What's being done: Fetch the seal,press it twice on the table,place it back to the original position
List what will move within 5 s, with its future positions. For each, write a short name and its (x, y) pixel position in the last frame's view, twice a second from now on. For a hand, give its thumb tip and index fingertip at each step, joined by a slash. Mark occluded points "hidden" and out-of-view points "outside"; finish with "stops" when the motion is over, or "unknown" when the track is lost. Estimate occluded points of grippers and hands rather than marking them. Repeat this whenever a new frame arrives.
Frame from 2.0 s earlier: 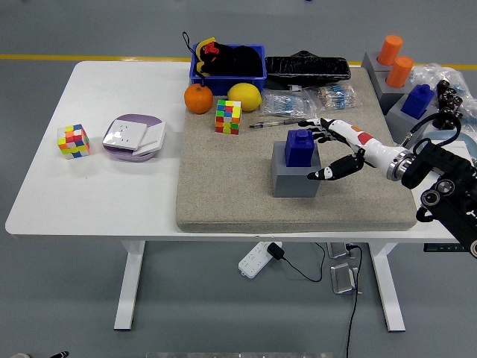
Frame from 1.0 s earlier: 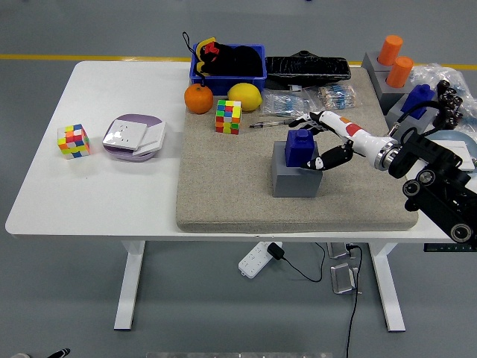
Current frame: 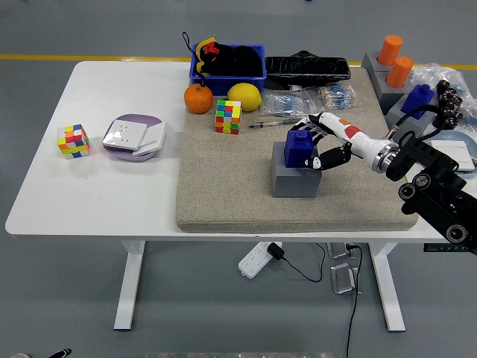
blue block seal: (299, 149) (297, 145) (325, 120) (360, 142) (355, 163) (340, 155) (310, 132) (296, 139) (296, 145) stops
right robot hand: (301, 163)/(290, 131) (299, 157)/(288, 124) (327, 134)/(317, 98) (361, 155)/(353, 122) (356, 175)/(349, 144) (342, 168)/(334, 135) (314, 147)/(304, 110) (299, 151)/(288, 117) (299, 157)/(288, 124) stops

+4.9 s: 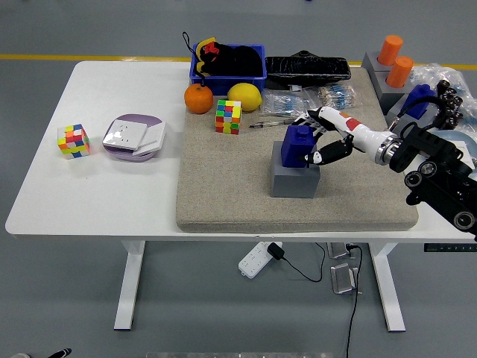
right robot hand: (300, 158)/(289, 125) (303, 156)/(292, 124) (303, 158)/(292, 126) (302, 161)/(291, 129) (300, 163)/(288, 131) (300, 163)/(288, 131) (298, 168)/(284, 123) (311, 163)/(308, 116) (348, 152)/(355, 109) (383, 147)/(398, 108) (402, 148)/(415, 114)

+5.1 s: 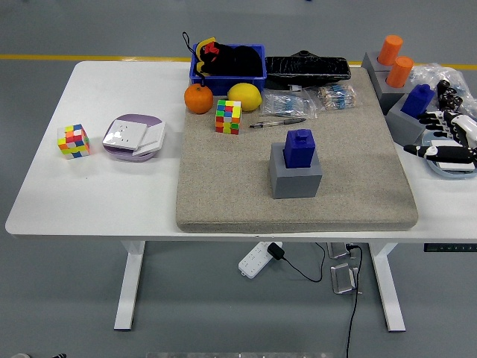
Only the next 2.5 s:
right robot hand: (404, 148)/(416, 116) (401, 146)/(412, 117) (399, 145)/(411, 116) (399, 144)/(410, 116) (398, 147)/(407, 121) (396, 150)/(405, 124)

